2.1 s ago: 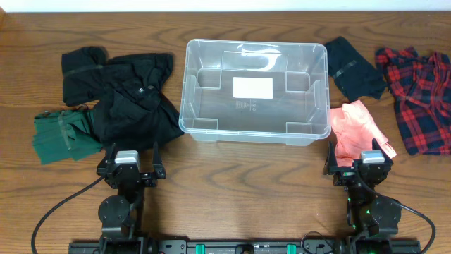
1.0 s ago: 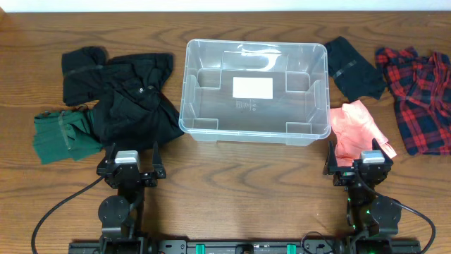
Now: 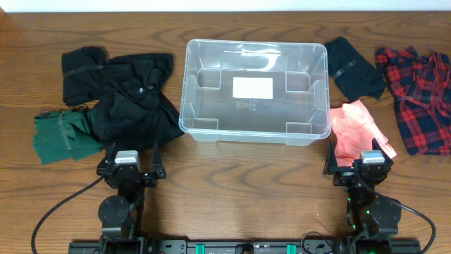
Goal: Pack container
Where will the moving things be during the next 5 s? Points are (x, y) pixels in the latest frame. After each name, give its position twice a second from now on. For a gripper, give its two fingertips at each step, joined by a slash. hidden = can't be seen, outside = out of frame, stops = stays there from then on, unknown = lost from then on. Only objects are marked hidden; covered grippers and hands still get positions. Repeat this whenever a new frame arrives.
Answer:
robot's left gripper: (116, 144)/(154, 142) (116, 144)/(154, 142) (116, 144)/(154, 142) (116, 144)/(154, 142) (116, 144)/(154, 142) (116, 144)/(154, 142) (116, 144)/(154, 142) (108, 136)/(149, 134) (94, 127)/(140, 125) (97, 91)/(143, 90) (116, 73)/(155, 73)

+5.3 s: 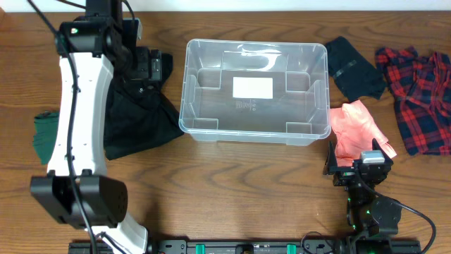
large loose black garment: (135, 104) (135, 104) (135, 104) (135, 104) (135, 104) (136, 104) (135, 102) (139, 91) (176, 83) (212, 74) (227, 74)
robot's left gripper: (121, 72)/(158, 72) (121, 70)/(157, 68) (128, 84)/(160, 81) (129, 97)/(161, 94) (132, 102)/(163, 99) (141, 102)/(151, 101) (144, 100)/(147, 99) (130, 82)/(133, 81) (147, 62)/(151, 62) (215, 57)/(219, 58) (236, 66)/(240, 67)

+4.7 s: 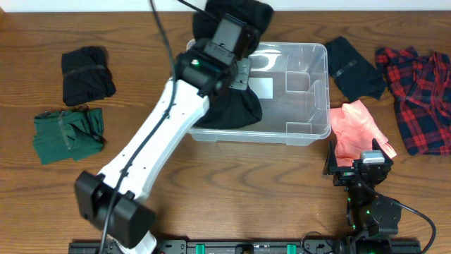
large loose black garment: (227, 71) (227, 76) (227, 80) (227, 82) (229, 84) (229, 85) stops
robot's left gripper: (230, 66)/(234, 67) (236, 69)/(240, 70) (236, 77)/(239, 78) (235, 83)/(239, 84) (239, 86)/(243, 86) (238, 87)/(241, 87) (237, 90)/(240, 91) (230, 94)/(251, 95) (232, 74)/(252, 74) (234, 55)/(235, 55) (223, 65)/(223, 65)

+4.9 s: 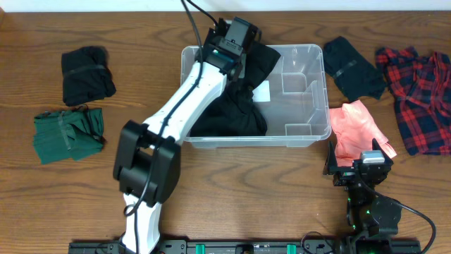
robot's left gripper: (222, 60)/(222, 60) (221, 75)/(222, 75) (220, 55)/(220, 55) (144, 55)/(147, 54) (90, 62)/(118, 50) (74, 44)/(111, 33) (70, 73)/(102, 66) (76, 69)/(108, 63) (82, 73)/(113, 70) (82, 74)/(114, 71) (85, 78)/(116, 75)

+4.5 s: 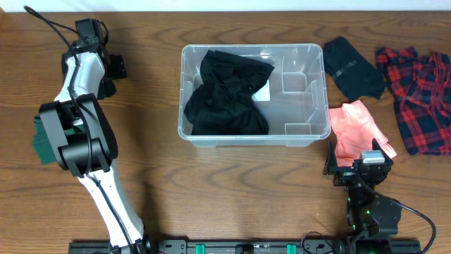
folded black garment with tape band: (87, 75) (88, 75) (89, 75) (95, 71) (103, 52) hidden (280, 64) (285, 66) (285, 72) (285, 77) (284, 83)
robot's left gripper: (82, 74)/(114, 71) (85, 78)/(116, 75) (93, 77)/(98, 76) (100, 68)/(102, 68) (132, 40)/(136, 40) (204, 60)/(208, 60) (268, 69)/(271, 70) (285, 71)/(288, 72) (281, 76)/(284, 77) (285, 80)/(287, 81) (277, 83)/(298, 86)

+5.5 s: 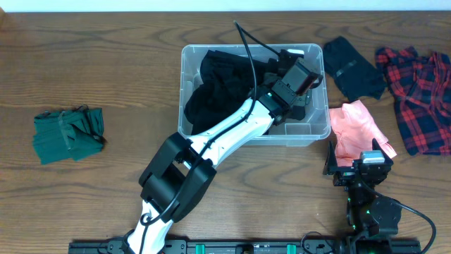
robot's left gripper: (278, 78)/(304, 82) (200, 56)/(230, 57) (71, 105)/(107, 88) (65, 143)/(91, 116) (66, 147)/(85, 116) (69, 161)/(83, 130) (85, 145)/(98, 119) (88, 130)/(99, 110) (93, 113)/(106, 100) (73, 123)/(89, 108) (69, 133)/(94, 111)

